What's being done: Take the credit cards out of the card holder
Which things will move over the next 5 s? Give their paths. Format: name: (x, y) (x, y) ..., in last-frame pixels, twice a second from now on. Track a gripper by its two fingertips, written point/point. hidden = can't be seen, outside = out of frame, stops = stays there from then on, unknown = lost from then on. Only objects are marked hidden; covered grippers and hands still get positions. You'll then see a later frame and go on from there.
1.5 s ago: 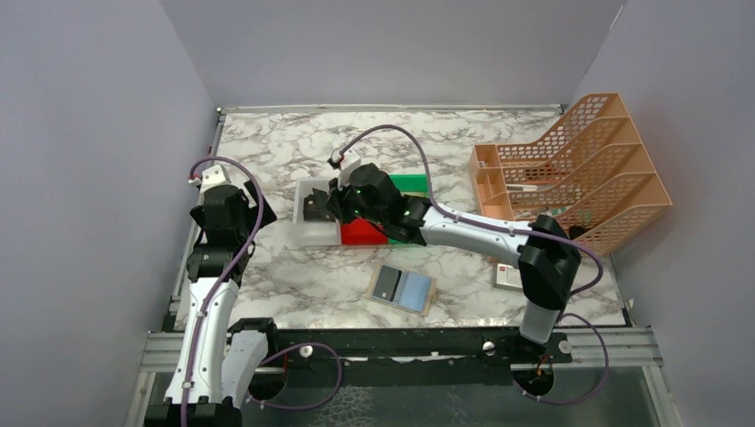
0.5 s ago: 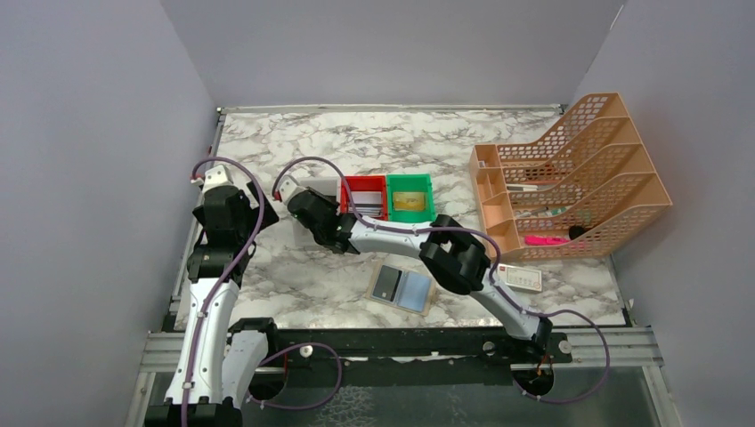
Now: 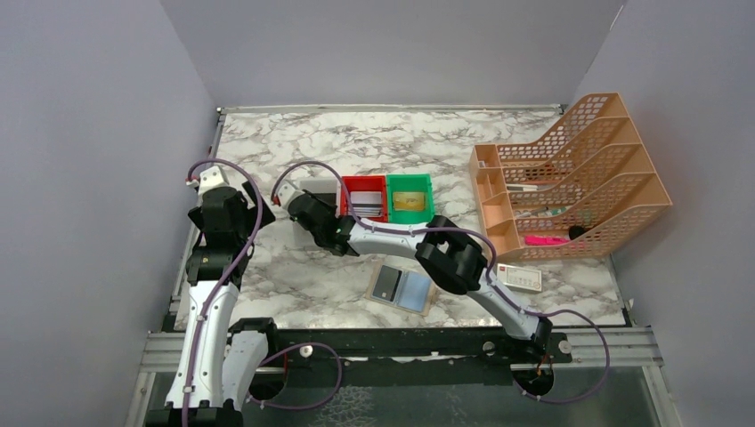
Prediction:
white, red and green bin set: (365, 211) (370, 211) (374, 210) (379, 210) stops
robot's left gripper: (227, 222)/(260, 205) (227, 222)/(260, 205) (229, 222)/(262, 205) (232, 223)/(266, 207) (247, 220)/(280, 207) (303, 221)/(328, 220) (343, 244)/(363, 247) (364, 253)/(382, 257) (368, 278)/(383, 282) (378, 284)/(383, 286) (380, 287)/(381, 287)
robot's right gripper: (314, 207)/(319, 201) (314, 205)/(322, 197) (324, 209)/(333, 203) (339, 216)/(348, 209) (373, 244)/(387, 239) (400, 277)/(412, 276) (396, 285)/(406, 286) (397, 284)/(404, 285) (392, 286)/(398, 286) stops

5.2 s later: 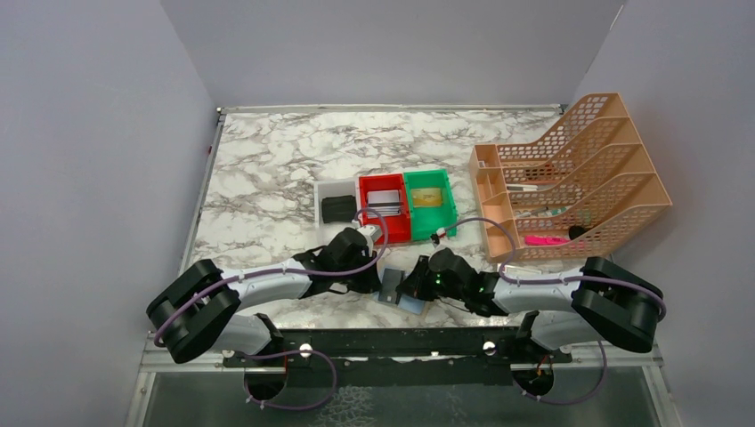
black credit card B: (390, 285) (392, 287) (393, 287) (397, 288) (397, 287) (397, 287) (397, 287) (399, 287) (401, 287) (412, 282) (418, 280)
robot's right gripper: (397, 288)/(399, 288) (395, 289)/(400, 290) (399, 290)/(400, 290) (405, 292)/(406, 292) (401, 292)/(402, 292) (396, 290)/(397, 291) (408, 290)/(409, 290) (406, 288)/(410, 290) (406, 287)/(406, 288) (418, 283)/(419, 283) (424, 280)/(424, 280)

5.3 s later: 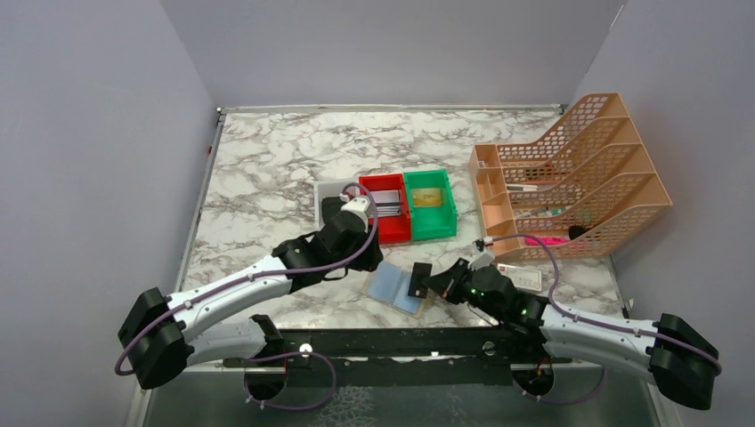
black credit card B: (419, 280) (409, 267) (382, 241) (355, 218) (340, 208) stops
robot's left gripper: (367, 253)/(382, 256) (299, 229)/(335, 227) (271, 228)/(307, 221) (262, 227)/(298, 217) (260, 228)/(297, 217) (253, 227)/(289, 215) (248, 228)/(284, 213) (250, 228)/(286, 214) (252, 228)/(288, 215) stops
robot's right gripper: (424, 280)/(424, 280) (416, 272)/(416, 272) (386, 241)/(386, 241) (355, 216)/(355, 216) (341, 202)/(341, 202) (341, 201)/(341, 200) (341, 205)/(342, 201) (347, 204)/(349, 200) (370, 213)/(381, 208) (386, 273)/(396, 270) (378, 276)/(389, 273)

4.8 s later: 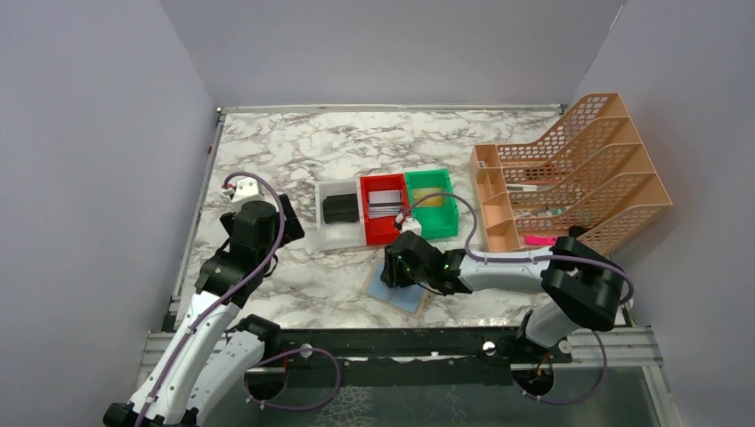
card holder with blue sleeves: (396, 287) (389, 284) (388, 284) (390, 285) (390, 285) (389, 284) (388, 289) (387, 292) (385, 294) stops
robot's right gripper: (382, 277)/(393, 275) (372, 280)/(382, 275) (375, 294)/(383, 285) (363, 273)/(386, 264) (368, 276)/(394, 273) (364, 277)/(389, 273) (375, 276)/(383, 274) (367, 286)/(376, 280) (359, 298)/(377, 284) (353, 303)/(373, 287) (356, 298)/(367, 290)

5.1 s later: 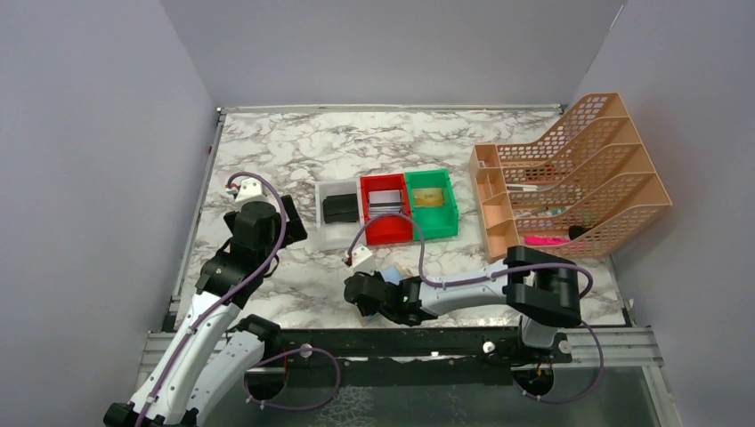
card holder with blue sleeves: (381, 293) (385, 292) (390, 290) (395, 288) (394, 284) (393, 280) (394, 276) (401, 273) (399, 280) (379, 285) (379, 295)
robot's left gripper: (262, 228)/(297, 218) (262, 228)/(297, 218) (287, 228)/(320, 222) (333, 255)/(356, 253) (325, 248)/(349, 245) (323, 247)/(347, 244) (321, 248)/(346, 245) (321, 249)/(346, 245) (325, 249)/(349, 245) (346, 262)/(365, 262) (351, 281)/(372, 279)
robot's right gripper: (358, 296)/(366, 290) (371, 285)/(374, 284) (378, 280)/(380, 280) (380, 275)/(387, 275) (368, 287)/(384, 280) (365, 284)/(386, 275) (377, 278)/(384, 276) (391, 276)/(391, 276) (387, 277)/(387, 277) (367, 280)/(367, 280) (368, 288)/(368, 288)

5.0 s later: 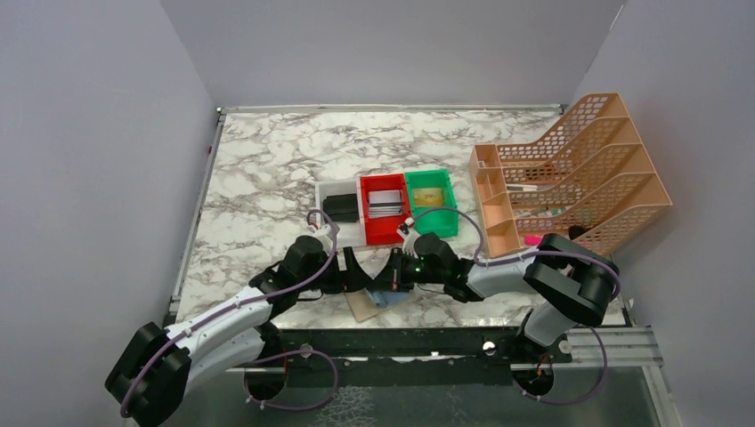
card holder with blue sleeves: (379, 295) (383, 295) (392, 293) (404, 291) stops
robot's left gripper: (351, 281)/(372, 279) (357, 281)/(371, 279) (354, 278)/(366, 276) (365, 278)/(378, 279) (376, 290)/(385, 292) (379, 289)/(391, 290) (373, 281)/(389, 283) (378, 285)/(390, 287) stops
robot's right gripper: (368, 288)/(368, 288) (373, 291)/(373, 291) (386, 282)/(386, 282) (393, 286)/(393, 286) stops

